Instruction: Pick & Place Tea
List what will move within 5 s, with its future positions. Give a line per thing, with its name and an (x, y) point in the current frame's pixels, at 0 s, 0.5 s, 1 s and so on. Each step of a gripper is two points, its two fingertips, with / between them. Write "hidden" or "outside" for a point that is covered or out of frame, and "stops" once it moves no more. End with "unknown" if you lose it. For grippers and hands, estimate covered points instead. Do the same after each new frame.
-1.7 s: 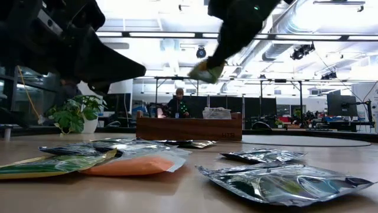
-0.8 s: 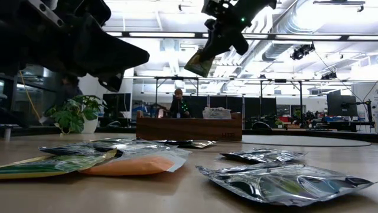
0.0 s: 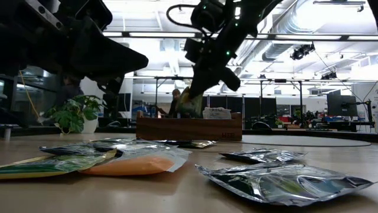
green and yellow tea packet: (190, 104) (191, 107) (193, 111) (194, 112) hidden hidden hidden hidden hidden hidden hidden
robot's left gripper: (146, 42)/(145, 40) (145, 47)/(144, 46) (145, 47)/(144, 46) (145, 47)/(144, 46) (144, 53)/(143, 52) (144, 54)/(143, 52) (144, 56)/(144, 54) (155, 75)/(154, 75) (144, 104)/(145, 103) (146, 103)/(146, 103) (153, 99)/(153, 99)
robot's right gripper: (189, 98)/(189, 98) (190, 106)/(190, 106) (195, 109)/(193, 108) (196, 110)/(192, 106) (194, 98)/(190, 91) (191, 77)/(189, 75) (197, 86)/(197, 86) (195, 101)/(195, 101) (185, 89)/(185, 89) (186, 95)/(186, 95) (186, 104)/(186, 104)

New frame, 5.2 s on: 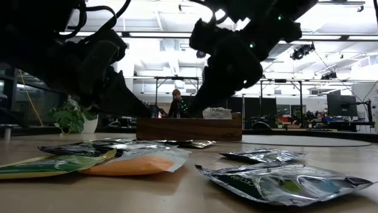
dark foil tea packet: (171, 142) (171, 142) (171, 142) (174, 142) (177, 142) (178, 142) (178, 142) (178, 142) (179, 140) stops
green and yellow tea packet: (196, 144) (196, 144) (196, 144) (198, 144) (201, 143) (201, 143) (201, 143) (198, 143) (190, 143) stops
robot's left gripper: (151, 102)/(152, 101) (151, 111)/(151, 111) (154, 115)/(154, 115) (162, 122)/(162, 122) (164, 134)/(165, 134) (162, 139)/(162, 139) (162, 139)/(162, 139) (164, 137)/(165, 137) stops
robot's right gripper: (187, 115)/(187, 115) (193, 124)/(193, 124) (194, 124)/(194, 124) (191, 122)/(191, 122) (205, 132)/(205, 132) (196, 128)/(201, 131) (182, 117)/(202, 133) (185, 122)/(207, 139) (170, 128)/(191, 147) (177, 136)/(187, 145) (182, 141)/(182, 141)

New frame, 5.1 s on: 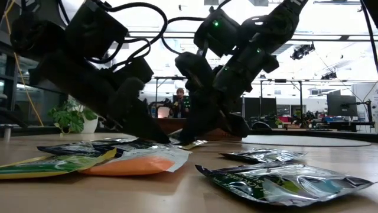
dark foil tea packet: (181, 137) (177, 112) (185, 74) (201, 78) (203, 75) (201, 74) (199, 73) (194, 70) stops
robot's left gripper: (165, 132)/(165, 132) (144, 98)/(144, 98) (135, 105)/(135, 105) (165, 56)/(165, 55) (194, 44)/(195, 43) (200, 39)/(200, 38) (194, 47)/(201, 37) (197, 50)/(205, 37) (199, 46)/(203, 39) (202, 41)/(202, 41) (202, 42)/(202, 42)
robot's right gripper: (182, 141)/(182, 141) (182, 118)/(182, 118) (193, 78)/(193, 78) (212, 81)/(212, 81) (213, 79)/(213, 79) (211, 78)/(211, 78) (211, 77)/(211, 77) (204, 73)/(204, 73) (203, 72)/(203, 72) (201, 71)/(201, 71) (201, 71)/(199, 71)

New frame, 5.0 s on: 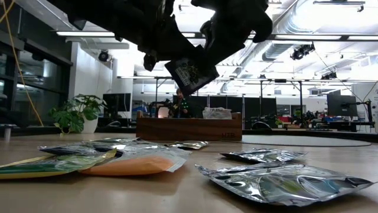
dark foil tea packet: (192, 71) (178, 82) (159, 83) (163, 93) (165, 102) (166, 109) (159, 113) stops
robot's left gripper: (202, 42)/(202, 42) (185, 57)/(185, 57) (161, 63)/(161, 63) (166, 72)/(166, 72) (167, 86)/(167, 86) (172, 91)/(172, 91) (168, 95)/(173, 93) (166, 82)/(172, 79) (166, 61)/(171, 57) (145, 60)/(149, 53) (140, 81)/(146, 73)
robot's right gripper: (201, 71)/(199, 71) (221, 72)/(218, 69) (217, 67)/(213, 67) (211, 63)/(208, 64) (211, 63)/(208, 64) (212, 64)/(208, 64) (212, 64)/(208, 65) (214, 65)/(209, 67) (209, 94)/(204, 93) (201, 91)/(195, 94) (201, 120)/(201, 119)

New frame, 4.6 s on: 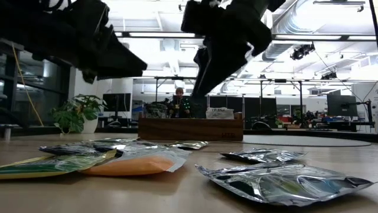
green and yellow tea packet: (188, 145) (188, 145) (188, 145) (187, 145) (182, 144) (177, 143) (174, 142) stops
robot's left gripper: (142, 61)/(146, 54) (141, 84)/(146, 76) (157, 87)/(163, 80) (158, 87)/(164, 79) (158, 87)/(165, 79) (155, 94)/(161, 87) (145, 104)/(154, 97) (154, 127)/(165, 114) (136, 127)/(148, 117) (143, 127)/(155, 116) (147, 132)/(159, 121)
robot's right gripper: (200, 97)/(195, 99) (203, 120)/(202, 120) (201, 133)/(201, 133) (197, 138)/(197, 138) (200, 143)/(200, 143) (189, 148)/(189, 148) (187, 143)/(187, 143) stops

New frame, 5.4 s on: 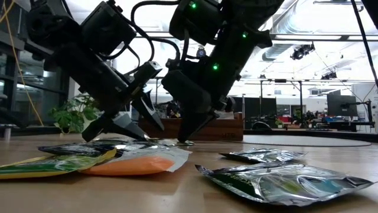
green and yellow tea packet: (170, 142) (167, 141) (167, 140) (161, 133) (156, 127) (152, 121) (154, 119) (158, 116) (162, 112) (165, 108) (164, 109)
robot's left gripper: (152, 133)/(164, 122) (157, 130)/(165, 122) (160, 126)/(160, 126) (161, 119)/(161, 119) (148, 100)/(148, 100) (148, 96)/(148, 96) (153, 92)/(153, 92) (155, 89)/(155, 89) (159, 84)/(159, 84) (161, 82)/(161, 82) (162, 84)/(162, 84)
robot's right gripper: (182, 142)/(182, 142) (179, 139)/(179, 139) (179, 140)/(179, 140) (177, 105)/(177, 105) (186, 96)/(184, 97) (169, 85)/(166, 89) (166, 89)/(163, 95) (166, 93)/(163, 99) (168, 95)/(166, 100) (168, 100)/(168, 100) (174, 106)/(174, 106)

